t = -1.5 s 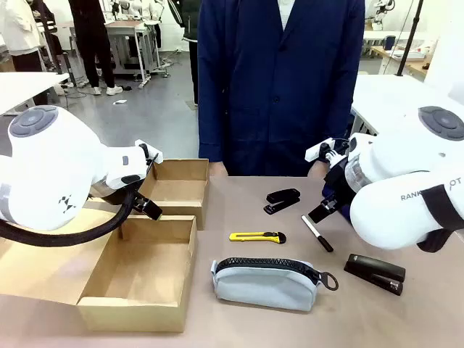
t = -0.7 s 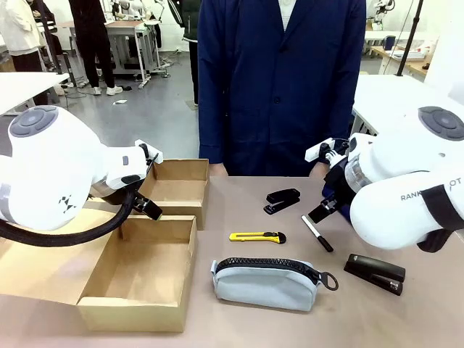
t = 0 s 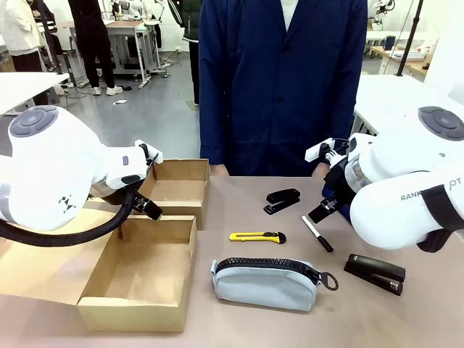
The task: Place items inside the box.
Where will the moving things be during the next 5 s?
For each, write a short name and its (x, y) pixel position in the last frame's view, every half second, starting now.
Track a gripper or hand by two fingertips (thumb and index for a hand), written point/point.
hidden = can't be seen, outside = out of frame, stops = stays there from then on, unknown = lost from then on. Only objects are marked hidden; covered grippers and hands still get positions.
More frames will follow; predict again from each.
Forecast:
light blue pencil case: (268, 284) (268, 284) (268, 284) (268, 284) (268, 284) (268, 284) (268, 284) (268, 284) (270, 265) (267, 186) (205, 160)
hand on the left: (228, 181)/(221, 191) (227, 181)/(221, 191) (227, 181)/(220, 191) (226, 181)/(220, 191) (226, 181)/(220, 191) (226, 181)/(219, 191) (221, 179)/(215, 189) (213, 175)/(207, 183) (215, 174)/(209, 182) (247, 147)/(250, 157) (203, 143)/(192, 143)
hand on the right: (311, 181)/(317, 191) (311, 181)/(317, 191) (311, 181)/(317, 191) (311, 181)/(317, 191) (310, 181)/(316, 191) (301, 175)/(306, 182) (288, 189)/(289, 200) (276, 256)/(280, 281) (290, 241)/(291, 260) (280, 159)/(289, 175) (233, 117)/(232, 119)
robot's left gripper: (154, 216)/(130, 201) (157, 194)/(130, 182) (89, 138)/(67, 145) outside outside outside stops
robot's right gripper: (334, 200)/(310, 217) (346, 177)/(318, 190) (429, 146)/(405, 129) outside outside outside outside outside outside outside outside

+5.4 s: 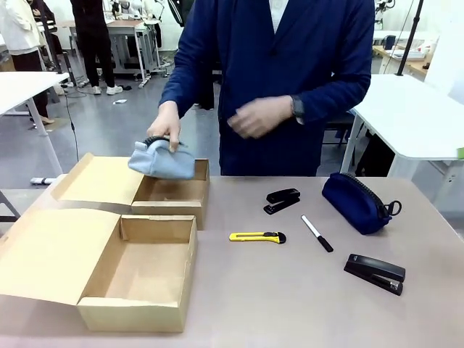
light blue pencil case: (162, 159) (161, 182) (162, 188) (166, 187) (168, 186) stops
navy pencil case: (357, 203) (357, 203) (357, 203) (357, 203) (357, 203) (357, 203) (357, 203) (357, 203) (361, 200) (422, 168) (435, 197)
hand on the left: (173, 151)/(154, 144) (171, 169)/(151, 172) (170, 183)/(151, 188) (169, 192)/(153, 199) (178, 185)/(162, 191) (214, 160)/(205, 166) (199, 176)/(192, 185) (201, 178)/(194, 186) (208, 174)/(199, 184) (218, 177)/(211, 186) (256, 174)/(265, 179)
hand on the right: (233, 120)/(228, 123) (296, 166)/(297, 172) (307, 178)/(312, 186) (307, 179)/(312, 187) (304, 180)/(309, 188) (299, 180)/(304, 188) (296, 177)/(302, 186) (302, 182)/(307, 191) (302, 179)/(307, 188) (307, 181)/(312, 189) (310, 181)/(315, 189)
robot's right gripper: outside/(453, 153) outside/(441, 160) (414, 171)/(385, 180) (384, 175)/(359, 181) (375, 186)/(351, 192) (368, 197)/(350, 201) (362, 198)/(355, 200) (360, 199)/(357, 200) (365, 194)/(362, 194) (438, 163)/(436, 164) (460, 191)/(459, 193)

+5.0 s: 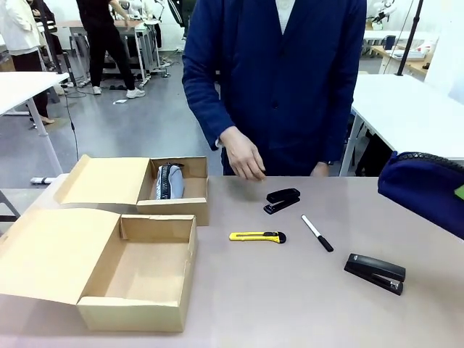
navy pencil case: (435, 197) (431, 197) (345, 206) (348, 200) (260, 217) (217, 226) (190, 229) (144, 241) (129, 245) (128, 247) (128, 260)
yellow utility knife: (257, 237) (257, 235) (244, 180) (206, 160) hidden hidden hidden hidden hidden hidden hidden
hand on the left: (256, 174)/(265, 179) (254, 229)/(263, 241) (244, 179)/(241, 188) (210, 162)/(198, 164) (198, 168)/(186, 173) (196, 173)/(186, 181) outside outside outside outside outside
robot's right gripper: (460, 191)/(459, 193) (445, 190)/(445, 192) (351, 197)/(349, 198) (351, 192)/(348, 193) (269, 209)/(265, 209) (219, 220)/(215, 221) (201, 223)/(197, 223) (144, 234)/(139, 233) (133, 230)/(128, 230) (133, 236)/(129, 235) (134, 251)/(130, 251)

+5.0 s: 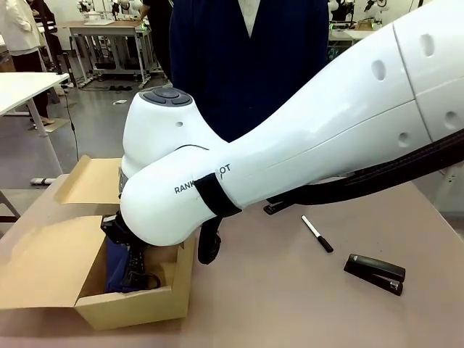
navy pencil case: (128, 260) (136, 263) (140, 264) stops
large black stapler: (375, 274) (375, 274) (375, 274) (375, 274) hidden hidden hidden hidden (194, 181) (197, 190) (198, 192)
hand on the left: outside outside outside outside outside outside (253, 134)/(247, 143) (225, 149)/(213, 156) (201, 180)/(186, 185) (205, 188)/(190, 190) (218, 179)/(207, 185)
hand on the right: outside outside outside (352, 233)/(392, 251) outside outside outside outside (293, 175)/(299, 179) outside outside
robot's right gripper: (134, 251)/(130, 251) (145, 264)/(141, 263) (153, 263)/(130, 261) (154, 262)/(128, 260) (162, 259)/(120, 255) (160, 254)/(117, 250) (152, 251)/(101, 250) (255, 256)/(205, 253) (279, 266)/(232, 261) (359, 198)/(326, 167) outside

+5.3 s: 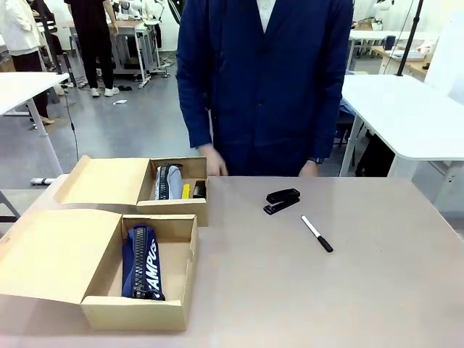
white marker with black cap: (318, 233) (318, 233) (318, 233) (318, 233) (318, 233) (318, 233) (292, 193) (260, 143) (191, 159) (191, 186) (192, 191)
hand on the left: (225, 174)/(218, 181) outside outside outside (218, 179)/(211, 188) (217, 176)/(210, 184) (235, 159)/(232, 169) (260, 138)/(262, 152) (195, 164)/(189, 169) (205, 161)/(199, 168) (210, 164)/(203, 173)
hand on the right: (299, 178)/(304, 187) (295, 178)/(301, 186) (294, 178)/(300, 186) (294, 178)/(300, 186) (289, 163)/(290, 170) (307, 224)/(326, 239) (288, 197)/(304, 208) (260, 141)/(264, 146) (281, 156)/(281, 162) (302, 177)/(308, 184) (299, 178)/(305, 186)
robot's right gripper: outside outside outside outside (422, 206)/(413, 186) (441, 196)/(433, 183) outside outside (460, 208)/(460, 205) (361, 190)/(357, 204) (321, 191)/(317, 208)

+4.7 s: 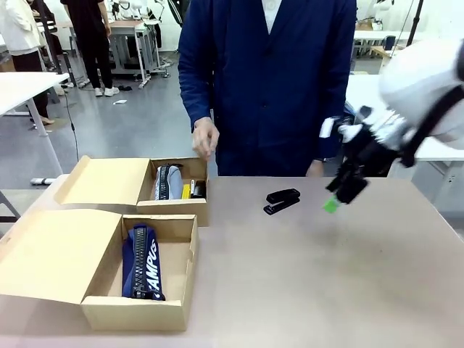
small black stapler: (282, 201) (282, 201) (282, 201) (282, 201) (282, 201) (282, 201) (285, 204) (293, 204) (310, 202) (320, 222) (310, 236)
cardboard box with lid: (141, 189) (141, 189) (141, 189) (141, 189) (141, 189) (141, 189) (141, 189) (147, 187) (173, 181) (173, 187) (173, 190)
hand on the left: (212, 149)/(207, 157) (208, 174)/(199, 183) outside outside (215, 177)/(207, 186) (218, 175)/(211, 184) (158, 156)/(155, 168) (128, 134)/(125, 153) (168, 113)/(162, 139) (195, 144)/(187, 150) (206, 157)/(199, 160)
hand on the right: (306, 178)/(311, 186) (295, 178)/(301, 186) outside (301, 181)/(307, 189) outside (262, 157)/(262, 166) (223, 171)/(217, 182) (202, 183)/(193, 196) (206, 183)/(196, 196) (201, 182)/(202, 196) (202, 187)/(206, 197)
robot's right gripper: (323, 192)/(320, 208) (323, 189)/(320, 206) (295, 177)/(298, 197) (274, 184)/(281, 202) (274, 198)/(282, 216) (274, 200)/(280, 213) (278, 208)/(282, 215) (283, 208)/(286, 214) (318, 192)/(319, 198) (337, 216)/(336, 223) (291, 239)/(289, 248)

